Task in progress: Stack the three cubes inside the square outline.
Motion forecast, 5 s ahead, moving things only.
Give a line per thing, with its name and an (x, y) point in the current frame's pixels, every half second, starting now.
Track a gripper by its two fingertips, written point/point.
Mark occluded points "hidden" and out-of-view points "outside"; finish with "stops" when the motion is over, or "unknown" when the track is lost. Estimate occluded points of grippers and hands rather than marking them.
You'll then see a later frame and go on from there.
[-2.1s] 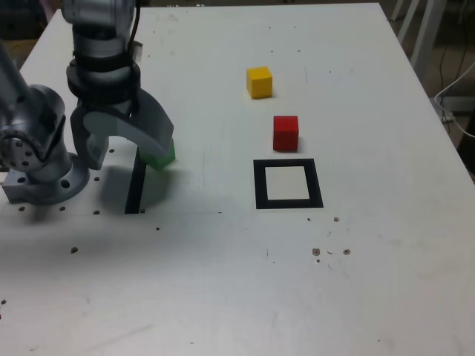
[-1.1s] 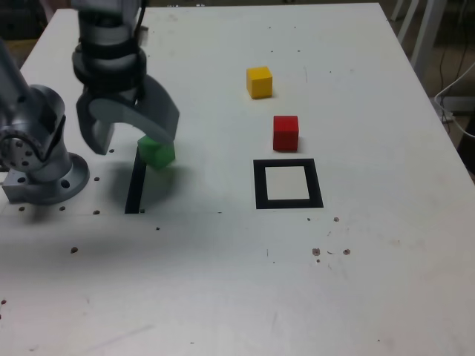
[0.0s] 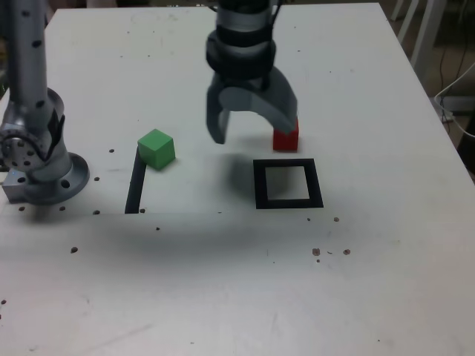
red cube: (286, 133) (286, 133) (286, 133) (281, 133) (270, 133) (272, 142) (272, 152) (277, 162) (281, 169) stops
gripper: (289, 143)/(227, 133) (310, 143)/(250, 133) (305, 156)/(261, 147) (278, 151)/(260, 147) (276, 150)/(258, 146) (279, 160)/(261, 156) (281, 175)/(261, 171) (288, 183)/(268, 179) (311, 191)/(269, 183) (326, 191)/(264, 180) (287, 125)/(228, 120)

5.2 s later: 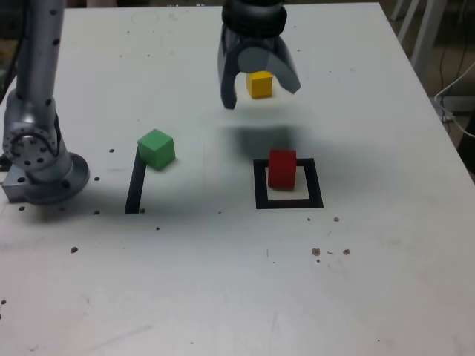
yellow cube: (259, 82) (259, 82) (259, 82) (258, 82) (255, 83) (254, 82) (257, 87) (262, 106) (269, 129) (277, 139) (283, 144)
gripper: (290, 106)/(233, 101) (291, 86)/(239, 79) (290, 89)/(243, 80) (262, 84)/(247, 81) (259, 89)/(245, 86) (259, 90)/(245, 87) (261, 89)/(245, 85) (267, 120)/(249, 115) (276, 142)/(257, 137) (288, 150)/(269, 144) (306, 159)/(270, 149)

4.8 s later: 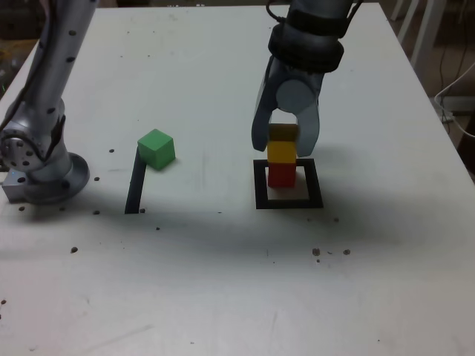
gripper: (289, 153)/(270, 148) (326, 164)/(268, 148) (310, 136)/(245, 121) (234, 126)/(171, 114) (193, 142)/(132, 136) (188, 156)/(131, 150) (168, 168)/(132, 162) (154, 164)/(137, 162) (155, 164)/(138, 161) (169, 156)/(151, 154) (209, 139)/(179, 133)

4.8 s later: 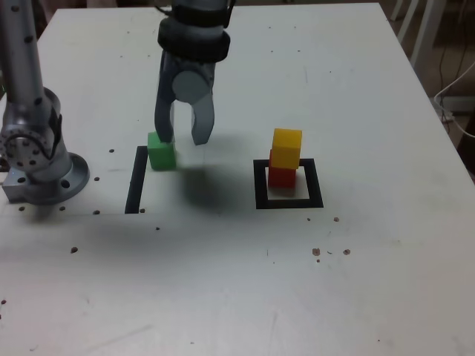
green cube: (162, 150) (162, 150) (162, 150) (162, 150) (162, 150) (166, 146) (186, 128) (217, 110) (251, 104) (272, 115) (283, 121)
gripper: (194, 142)/(175, 139) (217, 144)/(152, 134) (200, 154)/(137, 147) (196, 159)/(138, 153) (169, 165)/(143, 161) (166, 165)/(149, 163) (186, 154)/(168, 151) (220, 120)/(201, 116) (261, 122)/(241, 118) (282, 134)/(262, 129) (290, 141)/(270, 135)

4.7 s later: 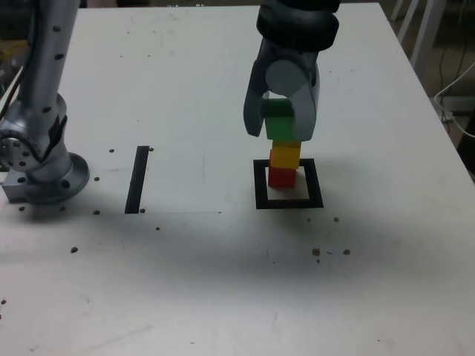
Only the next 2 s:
green cube: (281, 119) (284, 123) (288, 125) stops
gripper: (287, 137)/(267, 132) (291, 140)/(270, 135) (332, 153)/(266, 133) (326, 151)/(259, 131) (257, 115)/(187, 103)

